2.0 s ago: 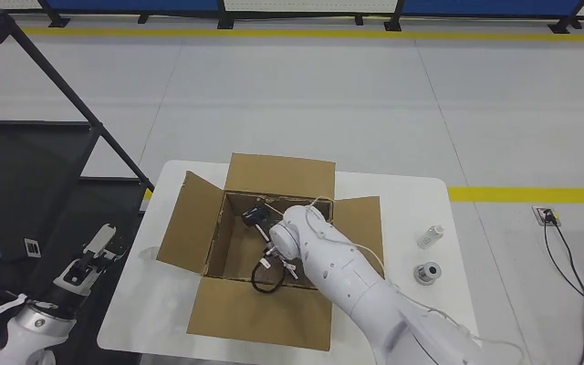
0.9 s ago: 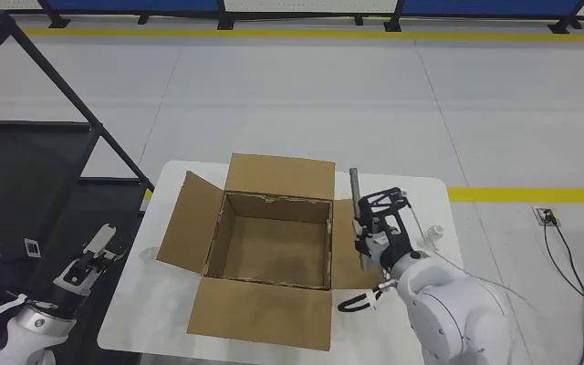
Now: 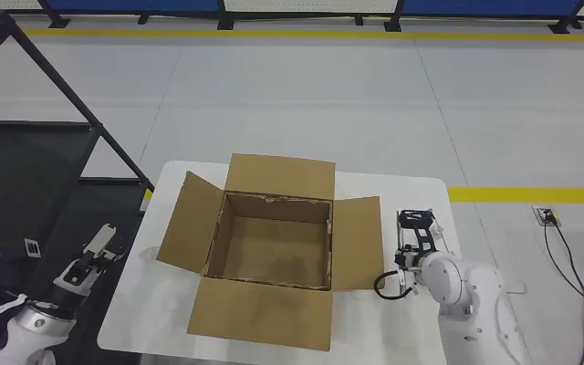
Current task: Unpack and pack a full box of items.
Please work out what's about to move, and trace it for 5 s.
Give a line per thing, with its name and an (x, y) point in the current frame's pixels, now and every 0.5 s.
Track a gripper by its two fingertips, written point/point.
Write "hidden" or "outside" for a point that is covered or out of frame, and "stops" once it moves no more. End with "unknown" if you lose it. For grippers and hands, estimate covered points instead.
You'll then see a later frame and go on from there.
robot's left gripper: (117, 236)/(109, 227) (117, 236)/(109, 227) (117, 236)/(109, 227) (117, 236)/(109, 227) (97, 231)/(84, 223) (71, 239)/(58, 222) (85, 241)/(74, 226) (88, 242)/(76, 228) (100, 241)/(89, 228) (106, 240)/(96, 228) (102, 240)/(95, 232)
robot's right gripper: (399, 253)/(400, 253) (399, 258)/(400, 258) (395, 260)/(399, 260) (386, 259)/(407, 260) (386, 240)/(408, 241) (367, 234)/(402, 233) (351, 237)/(385, 233) (330, 240)/(366, 233) (355, 240)/(399, 235) (367, 238)/(411, 235) (380, 232)/(430, 230)

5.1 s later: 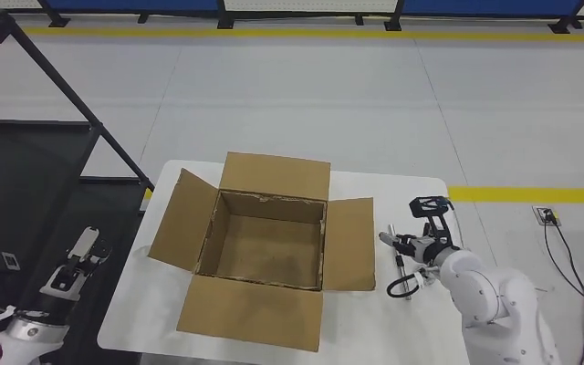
metal rod: (400, 262) (400, 262) (400, 262) (400, 262) (400, 262) (400, 259) (412, 232) (385, 198) hidden hidden hidden
robot's right gripper: (377, 236)/(427, 231) (380, 254)/(429, 245) (379, 259)/(411, 253) (390, 259)/(409, 256) (391, 261)/(407, 258) (397, 259)/(398, 259) (411, 232)/(412, 232) (392, 190)/(393, 190) (294, 207)/(295, 206) (264, 234)/(265, 233) (274, 250)/(275, 249)

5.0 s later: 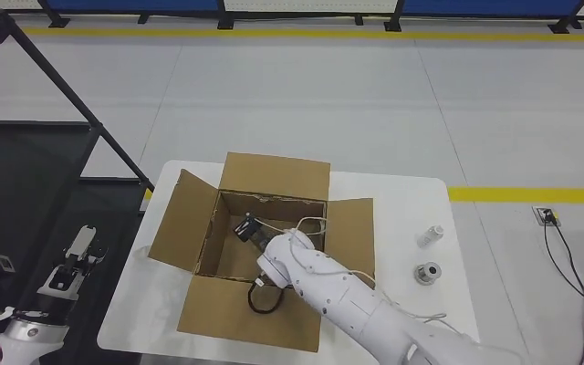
metal pulley: (427, 273) (427, 273) (427, 273) (427, 273) (427, 273) (427, 273) (427, 273) (427, 273) (430, 266) (391, 251) (324, 236)
robot's right gripper: (274, 250)/(275, 249) (268, 262)/(286, 244) (255, 256)/(272, 238) (264, 263)/(285, 240) (360, 220)/(414, 206) (416, 234)/(471, 241) (411, 258)/(463, 263) (410, 266)/(458, 270) (425, 263)/(438, 265) (409, 241)/(423, 239) (310, 238)/(323, 230)

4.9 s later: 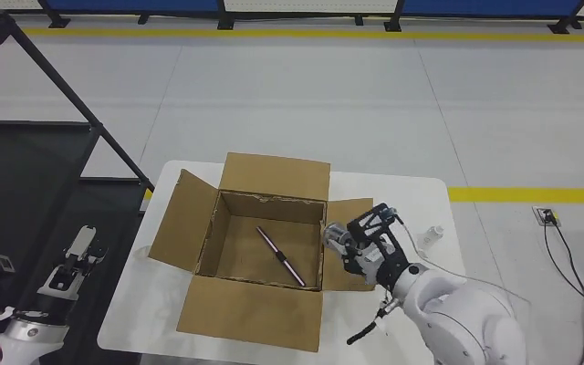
metal pulley: (337, 235) (274, 236) hidden hidden hidden hidden (287, 241) stops
robot's right gripper: (330, 239)/(343, 231) (267, 236)/(279, 227) (278, 235)/(288, 228) (279, 240)/(294, 230) (275, 240)/(295, 225) (256, 246)/(288, 220) (308, 218)/(365, 196) (395, 187)/(451, 198) (415, 215)/(467, 229) (411, 223)/(460, 236) (424, 224)/(440, 228)

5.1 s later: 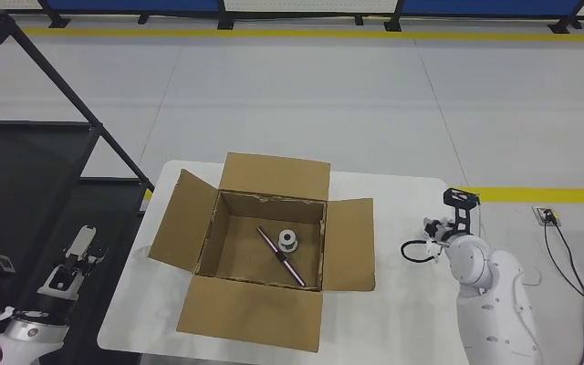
metal rod: (281, 256) (281, 256) (281, 256) (281, 256) (281, 256) (281, 256) (281, 256) (281, 256) (277, 258) (272, 259) (268, 260)
small white bottle: (437, 229) (365, 235) (307, 239) hidden hidden hidden hidden (299, 248) (295, 248) (289, 248) (286, 248)
robot's left gripper: (93, 240)/(88, 228) (93, 240)/(88, 228) (93, 240)/(88, 228) (93, 240)/(88, 228) (93, 240)/(88, 228) (93, 240)/(88, 228) (107, 239)/(111, 227) (112, 239)/(122, 224) (152, 231)/(172, 219) (183, 229)/(204, 223) (210, 232)/(234, 226)
robot's right gripper: (427, 220)/(437, 223) (381, 200)/(394, 197) (284, 236)/(295, 227) (285, 242)/(294, 234) (284, 245)/(297, 235) (286, 248)/(306, 233) (276, 247)/(323, 217) (286, 244)/(336, 215) (333, 224)/(374, 213) (341, 228)/(374, 226) (307, 228)/(331, 220)

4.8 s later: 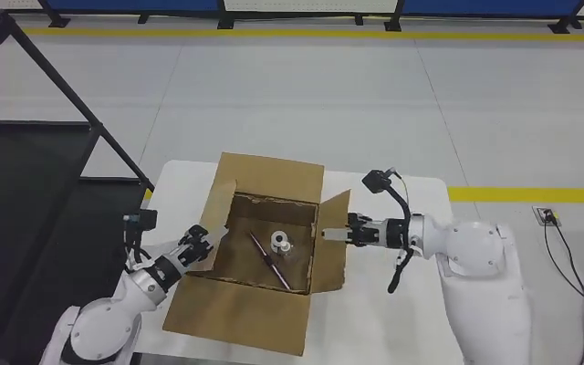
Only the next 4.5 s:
robot's left gripper: (203, 232)/(226, 227) (212, 233)/(235, 223) (213, 229)/(234, 214) (212, 227)/(234, 212) (161, 233)/(170, 222) (158, 290)/(174, 289) (181, 305)/(199, 312) (183, 307)/(206, 311) (192, 308)/(202, 315) (185, 300)/(195, 299)
robot's right gripper: (323, 234)/(346, 224) (289, 226)/(311, 220) (271, 231)/(300, 221) (267, 238)/(299, 223) (268, 221)/(301, 206) (280, 207)/(311, 200) (299, 173)/(324, 179) (298, 169)/(324, 176) (297, 169)/(326, 179) (302, 166)/(317, 182)

